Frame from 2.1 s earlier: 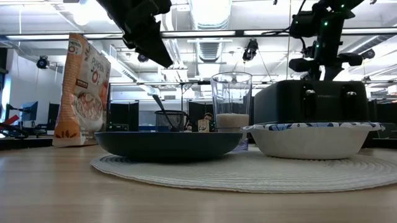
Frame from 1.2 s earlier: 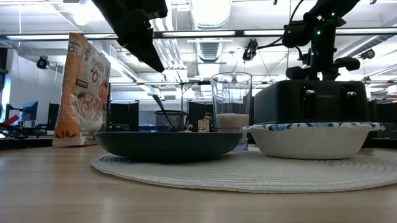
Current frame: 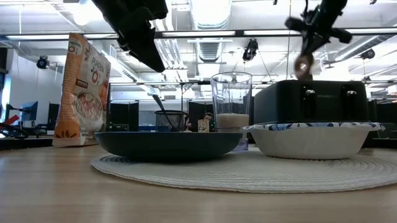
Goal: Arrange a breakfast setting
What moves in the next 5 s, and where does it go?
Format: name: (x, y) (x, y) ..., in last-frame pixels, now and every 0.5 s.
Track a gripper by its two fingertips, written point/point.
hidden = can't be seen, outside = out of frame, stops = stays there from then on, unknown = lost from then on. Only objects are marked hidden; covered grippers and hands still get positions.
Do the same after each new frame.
bagel: (303, 67) (263, 35) (238, 18) (220, 33) (197, 70) (181, 101) (178, 120) hidden hidden hidden hidden
robot's left gripper: (161, 72)/(162, 71) (159, 70)/(164, 70) (159, 70)/(164, 69) (151, 65)/(156, 64) (144, 58)/(147, 57) (143, 58)/(146, 58) (143, 58)/(146, 58) (143, 59)/(146, 58) (146, 72)/(148, 73) (158, 89)/(158, 92) (159, 95)/(158, 99)
robot's right gripper: (302, 58)/(304, 58) (264, 30)/(265, 32) outside/(240, 1) (230, 3)/(229, 6) (202, 48)/(202, 49) (182, 84)/(183, 84) (180, 98)/(181, 96) (179, 63)/(181, 67) outside/(220, 7) (251, 8)/(247, 17) (274, 27)/(267, 33)

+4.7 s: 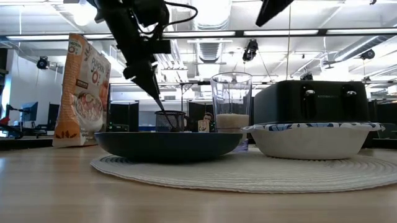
brown pastry: hidden hidden hidden hidden hidden hidden hidden hidden (378, 4) (333, 3) (277, 2)
robot's left gripper: (158, 93)/(157, 97) (161, 90)/(161, 94) (163, 80)/(163, 82) (160, 65)/(160, 65) (159, 61)/(160, 61) (160, 60)/(162, 60) (160, 60)/(162, 60) (160, 60)/(162, 60) (167, 58)/(168, 54) outside outside
robot's right gripper: (262, 18)/(257, 26) (292, 31)/(288, 39) outside outside outside outside outside outside outside outside outside

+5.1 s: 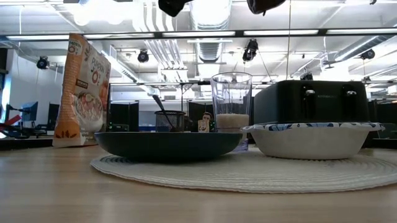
brown pastry: (265, 2) (264, 2) (264, 2) (247, 2) (236, 1) (234, 1) (232, 1) (230, 0) (225, 9) (213, 29) (188, 65)
robot's left gripper: outside outside outside outside (219, 3)/outside outside outside outside outside (223, 15)/(225, 9) (198, 57)/(197, 56)
robot's right gripper: outside outside outside (255, 1)/(256, 7) outside outside outside outside outside outside/(262, 5) outside/(281, 0)

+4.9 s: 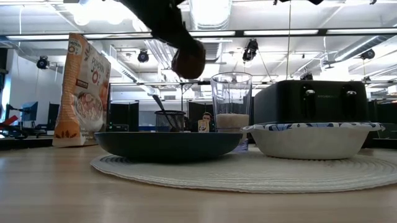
brown pastry: (189, 60) (187, 85) (184, 98) (180, 113) (186, 124) (189, 126) stops
robot's left gripper: (200, 53)/(200, 51) (195, 77)/(198, 77) (190, 89)/(195, 86) (184, 102)/(190, 99) (189, 116)/(196, 112) (193, 120)/(200, 116) (193, 119)/(202, 113) (189, 78)/(197, 73) (160, 89)/(169, 89) (157, 93)/(156, 96) (159, 93)/(157, 98)
robot's right gripper: outside/(279, 1) outside/(283, 4) outside/(282, 8) stops

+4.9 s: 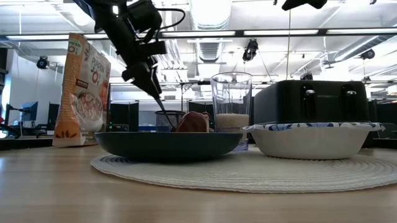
iridescent metal spoon: (167, 116) (167, 116) (169, 116) (171, 102) (170, 73) (166, 39) (163, 6) hidden hidden hidden hidden
robot's left gripper: (160, 93)/(157, 98) (159, 102)/(156, 107) (160, 104)/(159, 106) (166, 94)/(166, 94) (169, 62)/(169, 62) (159, 40)/(159, 40) (148, 10)/(148, 10) outside outside outside outside
robot's right gripper: outside/(282, 9) outside/(282, 9) outside/(282, 9) outside/(282, 9) outside/(280, 8) outside/(273, 3) outside/(258, 10) outside outside outside outside

